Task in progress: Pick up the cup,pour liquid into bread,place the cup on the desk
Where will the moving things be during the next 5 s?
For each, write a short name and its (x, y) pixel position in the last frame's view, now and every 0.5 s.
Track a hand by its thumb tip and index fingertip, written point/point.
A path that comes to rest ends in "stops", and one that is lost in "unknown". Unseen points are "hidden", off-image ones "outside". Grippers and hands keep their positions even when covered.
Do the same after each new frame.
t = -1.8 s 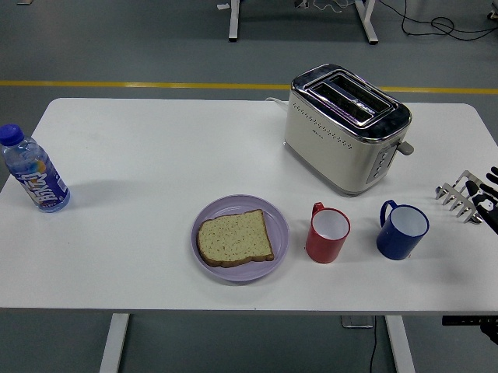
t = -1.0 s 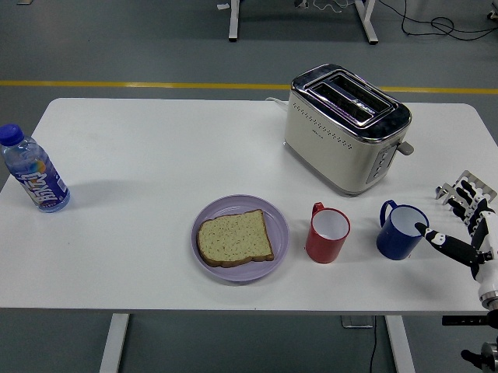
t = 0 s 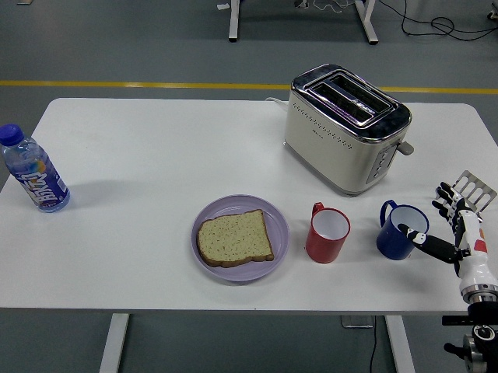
black and white robot hand: (400, 226)/(442, 183) (397, 233)/(436, 191) (389, 233)/(428, 191) (384, 231)/(423, 192) (382, 231)/(421, 193) (380, 231)/(419, 194) (381, 231)/(418, 196) (382, 232)/(419, 198) (382, 232)/(415, 201) (381, 231)/(412, 202) (381, 230)/(411, 203)

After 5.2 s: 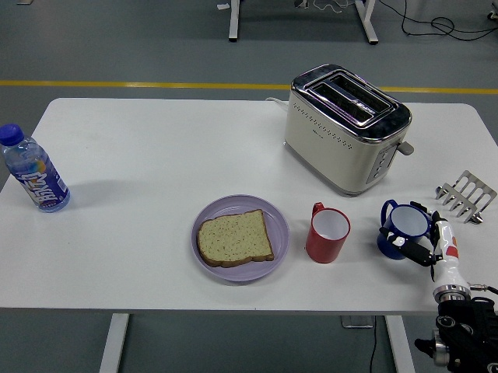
blue mug: (404, 231) (406, 229) (407, 228) (410, 220) (417, 198) (405, 167) (358, 147) (296, 143) (282, 148) (281, 148) (277, 150)
black and white robot hand: (381, 229)/(411, 203) (384, 227)/(412, 204) (387, 223)/(413, 203) (391, 215)/(418, 195) (397, 194)/(426, 171) (382, 168)/(410, 138) (334, 158)/(356, 118) (275, 164)/(284, 119) (270, 169)/(264, 125) (274, 169)/(260, 127) (271, 171)/(255, 129)

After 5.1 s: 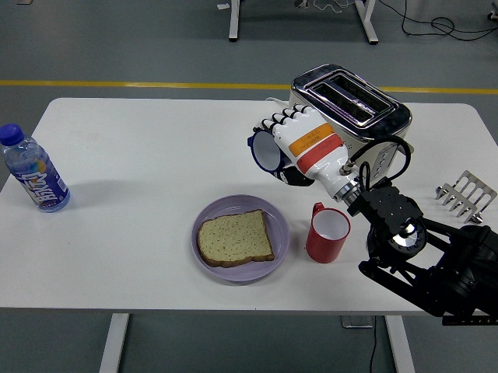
blue mug: (276, 150) (279, 139) (306, 117) (358, 124) (398, 145) (434, 170) (435, 193) (423, 208) (412, 219) (403, 223) (400, 225)
black and white robot hand: (270, 171)/(254, 130) (267, 162)/(259, 115) (285, 137)/(300, 85) (338, 127)/(363, 88) (377, 146)/(403, 112) (411, 171)/(433, 139) (413, 192)/(437, 163) (402, 206)/(426, 179) (391, 217)/(414, 191) (382, 222)/(405, 196) (379, 223)/(402, 197)

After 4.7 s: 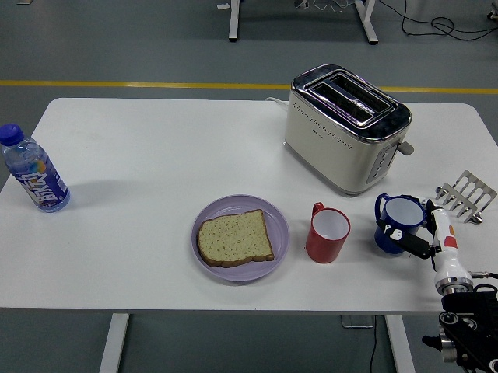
black and white robot hand: (379, 222)/(402, 197) (379, 224)/(402, 198) (379, 226)/(401, 200) (379, 227)/(401, 201) (380, 228)/(403, 203) (381, 230)/(403, 204) (380, 231)/(402, 204) stops

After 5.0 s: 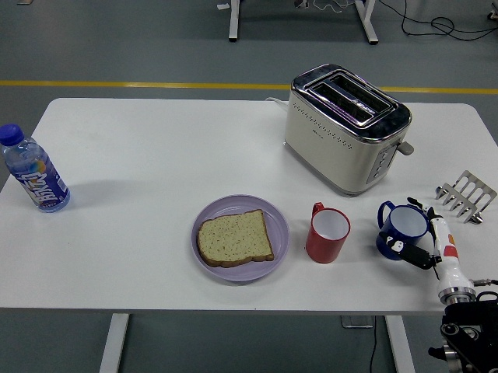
black and white robot hand: (381, 234)/(409, 199) (383, 234)/(421, 192) (390, 231)/(433, 183) (400, 214)/(449, 165) (427, 171)/(459, 145) (453, 153)/(469, 141) (463, 171)/(471, 160) (458, 182)/(466, 173) (461, 189)/(468, 180) stops

